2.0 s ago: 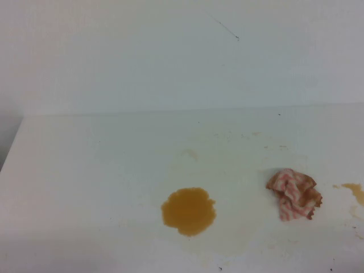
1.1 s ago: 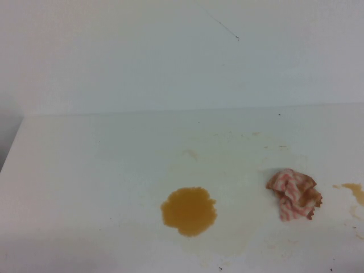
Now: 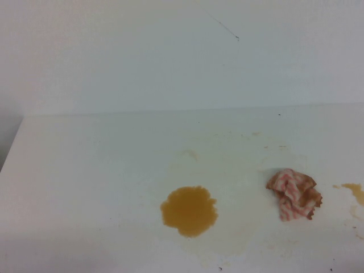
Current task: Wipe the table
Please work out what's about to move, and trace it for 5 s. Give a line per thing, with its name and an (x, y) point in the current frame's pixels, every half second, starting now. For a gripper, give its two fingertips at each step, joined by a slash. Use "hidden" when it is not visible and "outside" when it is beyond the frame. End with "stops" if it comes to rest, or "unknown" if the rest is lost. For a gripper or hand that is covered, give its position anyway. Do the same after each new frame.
black robot gripper: outside outside outside outside outside outside outside outside (310, 195)/(305, 185) (293, 181)/(284, 167) (276, 178)/(270, 164)

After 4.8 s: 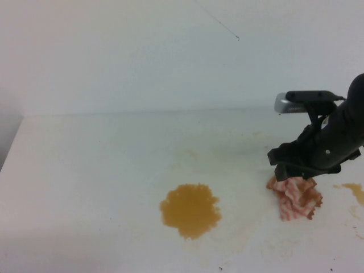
pink striped cloth: (294, 194) (282, 187) (247, 179) (171, 193) (169, 217) (189, 204) (202, 195) (167, 222) (169, 229) (216, 202) (219, 183)
black robot gripper: (279, 179)/(273, 164) (271, 176)/(267, 164) (244, 173)/(240, 163) (176, 189)/(173, 179) (173, 219)/(170, 208) (193, 208)/(190, 198) (203, 195)/(199, 187) (165, 221)/(160, 213) (171, 229)/(165, 221) (222, 201)/(217, 194) (224, 177)/(221, 168)

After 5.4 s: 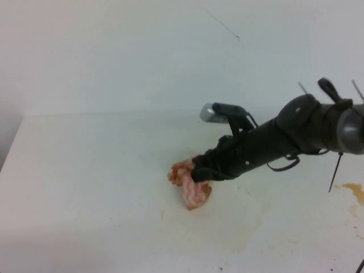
pink striped cloth: (191, 181) (251, 176) (328, 185) (350, 215) (341, 142) (326, 168) (309, 193) (303, 198) (297, 202) stops
black robot gripper: (195, 180)/(193, 172) (260, 175)/(258, 166) (334, 181)/(331, 173) (363, 208)/(363, 200) (358, 147)/(358, 139) (337, 171)/(336, 163) outside outside outside outside outside

